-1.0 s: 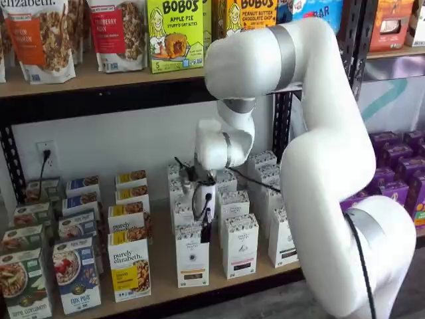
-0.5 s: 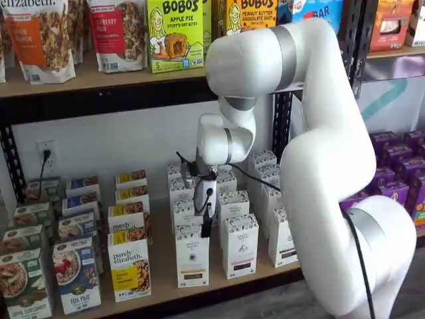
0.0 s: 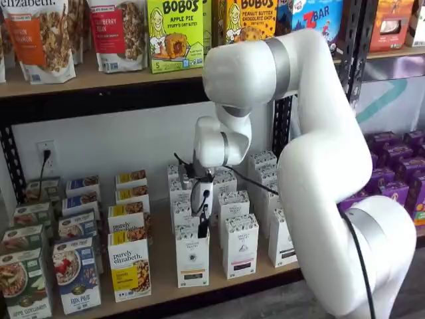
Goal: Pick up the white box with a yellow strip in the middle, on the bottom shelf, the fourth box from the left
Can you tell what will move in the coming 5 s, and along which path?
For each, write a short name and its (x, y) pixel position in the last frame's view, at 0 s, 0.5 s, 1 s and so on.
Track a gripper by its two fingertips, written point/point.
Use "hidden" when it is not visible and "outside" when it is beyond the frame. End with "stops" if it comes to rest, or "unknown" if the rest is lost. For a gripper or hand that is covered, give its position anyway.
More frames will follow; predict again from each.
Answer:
white box with yellow strip: (193, 255) (193, 255) (193, 255) (193, 255) (193, 255) (193, 256) (193, 258) (194, 260) (197, 261) (202, 261) (206, 261)
gripper: (202, 234)/(196, 215) (201, 236)/(195, 217) (200, 239)/(194, 220) (200, 245)/(194, 226) (199, 249)/(193, 230) (198, 248)/(194, 233) (197, 247)/(194, 234) (198, 248)/(194, 236) (201, 250)/(197, 238) (207, 249)/(203, 236) (212, 246)/(207, 232)

